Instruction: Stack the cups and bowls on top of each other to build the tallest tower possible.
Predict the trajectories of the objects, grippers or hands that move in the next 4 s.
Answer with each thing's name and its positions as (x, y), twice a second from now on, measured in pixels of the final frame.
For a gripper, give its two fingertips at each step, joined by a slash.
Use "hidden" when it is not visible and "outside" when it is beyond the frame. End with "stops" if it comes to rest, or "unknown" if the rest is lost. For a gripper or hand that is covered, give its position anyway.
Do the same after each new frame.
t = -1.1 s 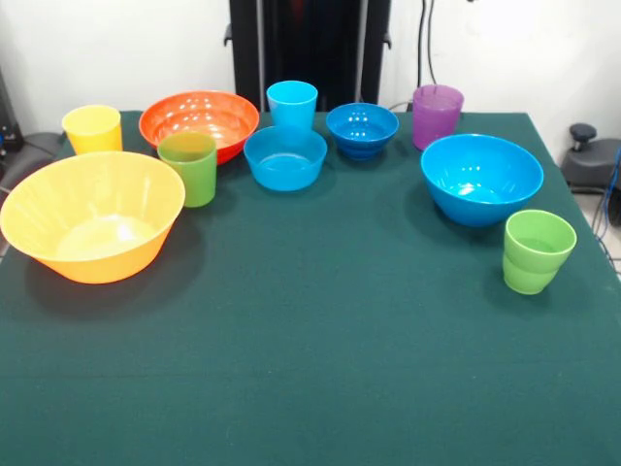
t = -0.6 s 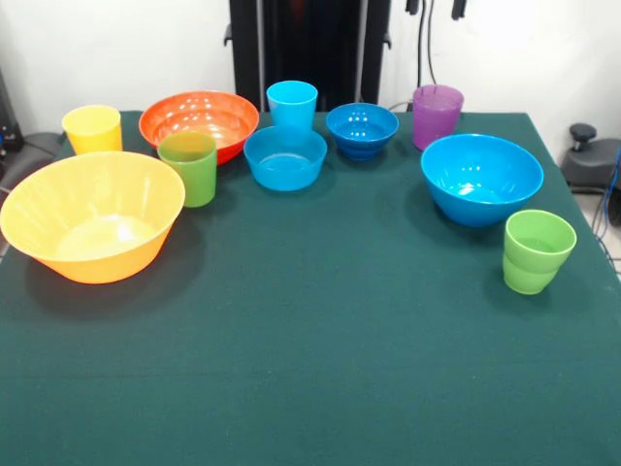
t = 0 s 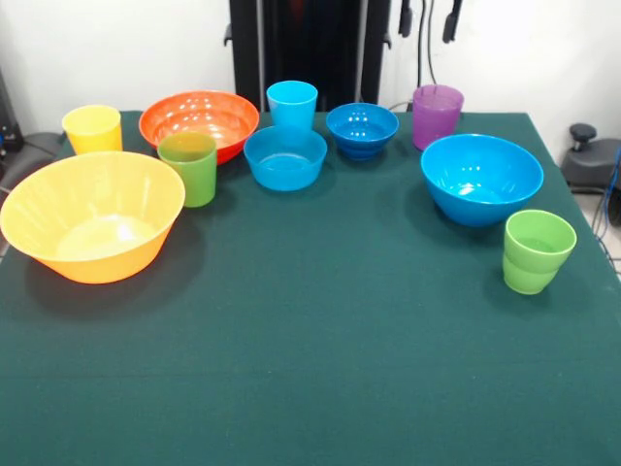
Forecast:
gripper: (445, 43)/(413, 39) (432, 60)/(401, 55) (415, 77)/(385, 71) (406, 89)/(377, 82) (399, 106)/(371, 100) (392, 116)/(364, 109) (384, 115)/(357, 107) (382, 119)/(355, 111) (380, 126)/(354, 118)

